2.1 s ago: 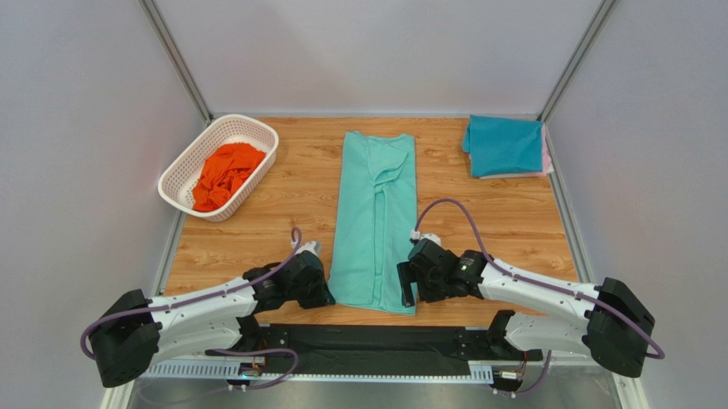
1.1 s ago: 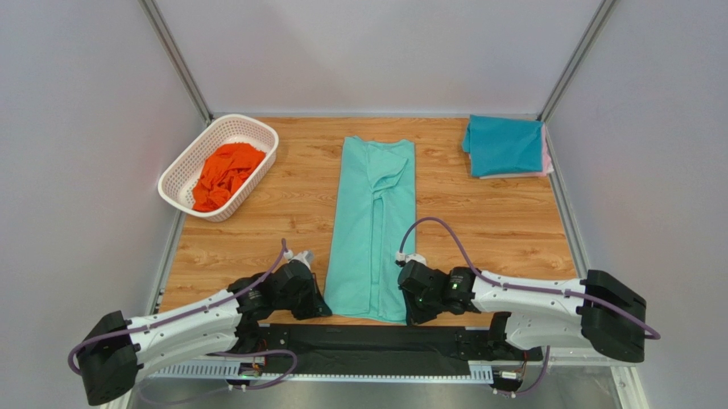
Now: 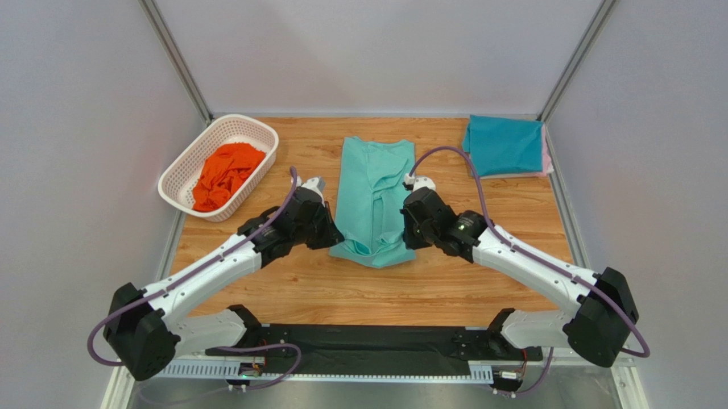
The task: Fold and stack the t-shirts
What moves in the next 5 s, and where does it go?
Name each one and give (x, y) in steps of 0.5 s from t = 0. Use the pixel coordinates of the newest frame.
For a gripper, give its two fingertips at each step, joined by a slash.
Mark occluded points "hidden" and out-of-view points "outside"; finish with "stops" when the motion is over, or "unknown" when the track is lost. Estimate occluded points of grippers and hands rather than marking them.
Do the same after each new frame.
robot's left gripper: (343, 238)/(343, 238) (347, 212)/(347, 212) (349, 197)/(349, 197) (349, 194)/(349, 194) (342, 194)/(355, 191) (331, 190)/(358, 183) (343, 201)/(368, 194) (346, 187)/(370, 179) (341, 175)/(365, 167) (316, 219)/(342, 211) (321, 239)/(336, 234)
robot's right gripper: (405, 238)/(405, 238) (408, 210)/(408, 210) (409, 198)/(409, 198) (408, 195)/(408, 195) (402, 188)/(412, 188) (393, 192)/(421, 192) (377, 198)/(403, 199) (380, 180)/(405, 182) (391, 172)/(417, 174) (403, 221)/(430, 221) (397, 241)/(423, 241)

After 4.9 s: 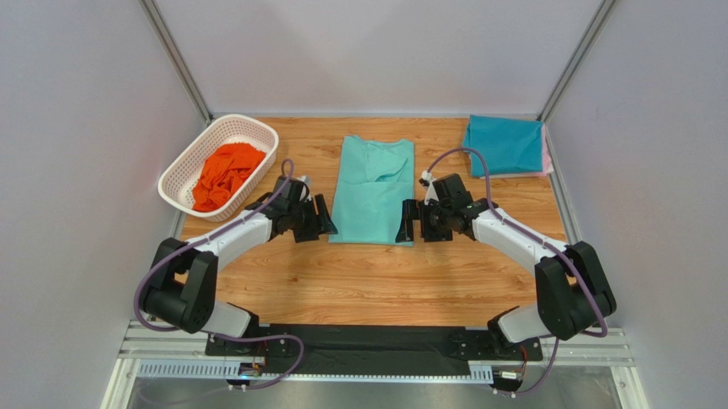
mint green t-shirt: (374, 192) (374, 192) (374, 192) (374, 192) (374, 200) (364, 243) (356, 257) (357, 255) (362, 251) (369, 251) (371, 251)
robot's left gripper: (319, 237)/(337, 231) (328, 241)/(334, 238) (334, 241)/(334, 241) (334, 242)/(334, 242) (327, 245)/(327, 245) (303, 250)/(303, 250) (296, 240)/(296, 240) (310, 214)/(310, 214) (326, 203)/(326, 203) (331, 202)/(342, 199) (323, 195)/(350, 188)
robot's right gripper: (397, 239)/(423, 239) (398, 244)/(424, 245) (401, 249)/(421, 249) (405, 244)/(411, 243) (407, 254)/(408, 254) (400, 289)/(400, 289) (398, 281)/(398, 281) (405, 257)/(405, 257) (411, 246)/(411, 246) (415, 244)/(421, 247) (398, 230)/(423, 234)

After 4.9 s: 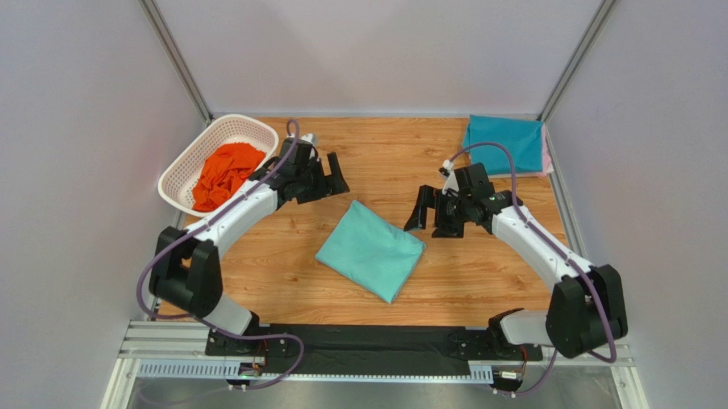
mint green t-shirt: (371, 251) (371, 251) (373, 252) (378, 251) (379, 250) (379, 250) (376, 249) (370, 248) (397, 217) (438, 177) (466, 154)
robot's left gripper: (322, 197)/(349, 189) (348, 211)/(373, 206) (351, 215)/(376, 210) (332, 234)/(359, 227) (294, 210)/(323, 202) (256, 259)/(286, 247) (253, 264)/(283, 251) (250, 266)/(281, 252) (244, 267)/(274, 251) stops
robot's right gripper: (404, 229)/(430, 235) (384, 239)/(409, 243) (389, 245)/(415, 249) (396, 232)/(424, 233) (421, 226)/(451, 228) (416, 251)/(442, 258) (406, 255)/(425, 260) (404, 248)/(404, 248) (425, 199)/(425, 199) (474, 152)/(474, 152) (493, 124)/(493, 124)

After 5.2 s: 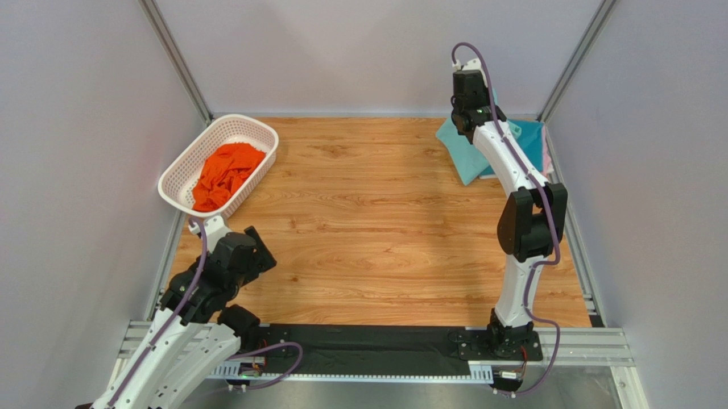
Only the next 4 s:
mint green t-shirt: (478, 144) (486, 133) (493, 140) (504, 142) (511, 146) stops
robot's left gripper: (239, 271)/(269, 253) (238, 271)/(268, 253) (238, 272)/(268, 254) (237, 274)/(268, 257) (238, 275)/(268, 257) (237, 275)/(268, 258) (237, 275)/(268, 257) (245, 262)/(276, 247) (249, 259)/(279, 245)
robot's right gripper: (498, 113)/(498, 113) (514, 102)/(514, 102) (531, 125)/(531, 125) (543, 138)/(543, 138) (543, 154)/(545, 155) (537, 155)/(548, 162) (539, 110)/(568, 126) (487, 159)/(519, 171) (470, 230)/(500, 242)

